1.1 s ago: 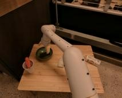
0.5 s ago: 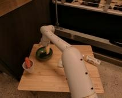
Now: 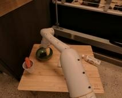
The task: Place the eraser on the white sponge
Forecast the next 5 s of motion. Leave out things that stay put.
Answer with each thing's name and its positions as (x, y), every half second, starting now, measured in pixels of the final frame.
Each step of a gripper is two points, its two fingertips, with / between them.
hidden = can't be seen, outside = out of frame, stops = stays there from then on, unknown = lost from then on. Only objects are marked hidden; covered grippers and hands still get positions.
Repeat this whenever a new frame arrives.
robot's right gripper: (47, 55)/(40, 47) (47, 56)/(40, 49) (48, 57)/(40, 50) (46, 57)/(42, 52) (45, 55)/(44, 54) (45, 53)/(44, 53) (47, 55)/(42, 51) (48, 56)/(41, 50) stops

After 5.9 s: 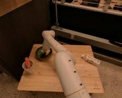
black eraser: (44, 55) (44, 55) (44, 53) (45, 50) (46, 46) (47, 43) (47, 40) (48, 42) (49, 43) (50, 45) (51, 46)
robot's right gripper: (46, 55)/(43, 52) (45, 54)/(45, 54) (45, 54)/(45, 53) (45, 53)/(45, 53) (45, 50)/(44, 50) (45, 43)/(45, 43) (49, 39)/(49, 38) (51, 42)/(51, 42) (53, 45)/(53, 45) (55, 47)/(54, 47) (57, 48)/(57, 47)

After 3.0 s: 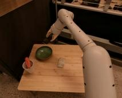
black eraser: (47, 40) (48, 42) (49, 43) (50, 45) (51, 46) (52, 48) (53, 50) (54, 51) (55, 53) (56, 55) (57, 56)
robot's right gripper: (49, 39)/(49, 38) (51, 42)/(51, 42) (53, 45)/(53, 45) (55, 47)/(54, 47) (57, 48)/(57, 47) (55, 48)/(54, 47) (57, 49)/(56, 49) (58, 51)/(57, 51) (57, 52)/(57, 52) (60, 54)/(59, 54) (57, 55)/(57, 54)

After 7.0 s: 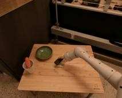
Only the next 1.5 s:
robot's right gripper: (60, 59)/(59, 59) (61, 61)/(61, 60) (62, 62)/(59, 59) (64, 64)/(58, 56)

